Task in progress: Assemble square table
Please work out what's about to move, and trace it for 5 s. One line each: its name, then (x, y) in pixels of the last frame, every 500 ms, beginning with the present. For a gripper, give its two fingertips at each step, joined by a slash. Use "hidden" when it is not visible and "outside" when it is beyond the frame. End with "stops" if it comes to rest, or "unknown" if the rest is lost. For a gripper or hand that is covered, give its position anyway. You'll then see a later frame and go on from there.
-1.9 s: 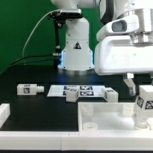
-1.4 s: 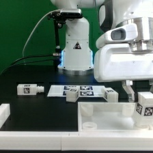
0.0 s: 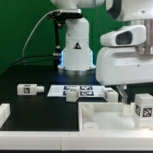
gripper: (130, 104)/outside (136, 104)/outside (138, 103)/(152, 105) (140, 103)/(149, 107) (133, 100)/outside (130, 103)/outside (136, 105)/outside (141, 104)/outside (145, 104)/outside (135, 105)/outside (129, 109)/outside

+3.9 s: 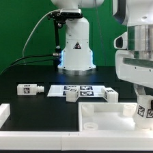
white table leg: (145, 114) (145, 114) (144, 114) (144, 114) (143, 114) (142, 114) (143, 114) (143, 114) (144, 114) (145, 114) (142, 115)
gripper: (145, 104)/outside (138, 105)/outside (130, 108)/outside (131, 108)/outside (138, 106)/(151, 108) (139, 106)/(148, 109) (131, 105)/outside (130, 106)/outside (135, 106)/(152, 106) (139, 104)/outside (139, 104)/(149, 109)

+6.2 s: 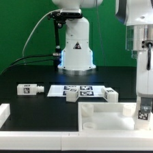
gripper: (145, 103)/(146, 110) (146, 90)/(152, 98) (143, 89)/outside (135, 87)/outside (128, 90)/outside (124, 92)/(152, 94) (113, 91)/(138, 91) (107, 88)/(131, 89) (103, 83)/(126, 85) (105, 88)/(128, 87) (103, 92)/(124, 93)

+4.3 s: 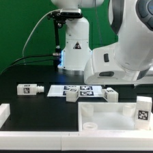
white table leg: (110, 94) (110, 94) (110, 94) (110, 94) (110, 88) (111, 78) (112, 72) (109, 74) (95, 79) (92, 85) (92, 91)
gripper: (107, 88)/(130, 87) (103, 90)/(125, 91) (102, 92)/(124, 93) (100, 92)/(120, 95) (105, 92)/(114, 94) (105, 69)/(115, 70) (107, 69)/(118, 69) (102, 69)/(114, 68) (86, 72)/(99, 72) (91, 78)/(104, 78) (91, 80)/(104, 80)

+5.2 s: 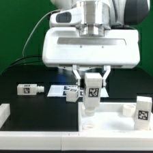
white table leg: (92, 93) (92, 100) (92, 106) (92, 111) (93, 111) (93, 112) (92, 112) (90, 111) (89, 110) (89, 110) (94, 111)
gripper: (84, 86)/(98, 86) (82, 96)/(95, 96) (85, 101)/(98, 102) (83, 105)/(97, 105) (77, 105)/(104, 106) (84, 105)/(115, 103) (78, 105)/(105, 104) (85, 105)/(97, 105) (88, 104)/(97, 107) (92, 104)/(97, 107) (80, 101)/(106, 103)

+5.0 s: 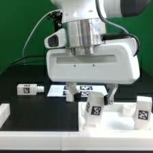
white table leg: (94, 111) (94, 111) (91, 112) (90, 111) (91, 111) stops
gripper: (80, 101)/(106, 103) (75, 105)/(107, 103) (84, 104)/(97, 104) (85, 103)/(93, 105) (87, 102)/(94, 107) (80, 100)/(107, 104) (77, 103)/(108, 103) (86, 103)/(99, 104) (92, 103)/(97, 106) (91, 102)/(100, 108) (86, 100)/(112, 105)

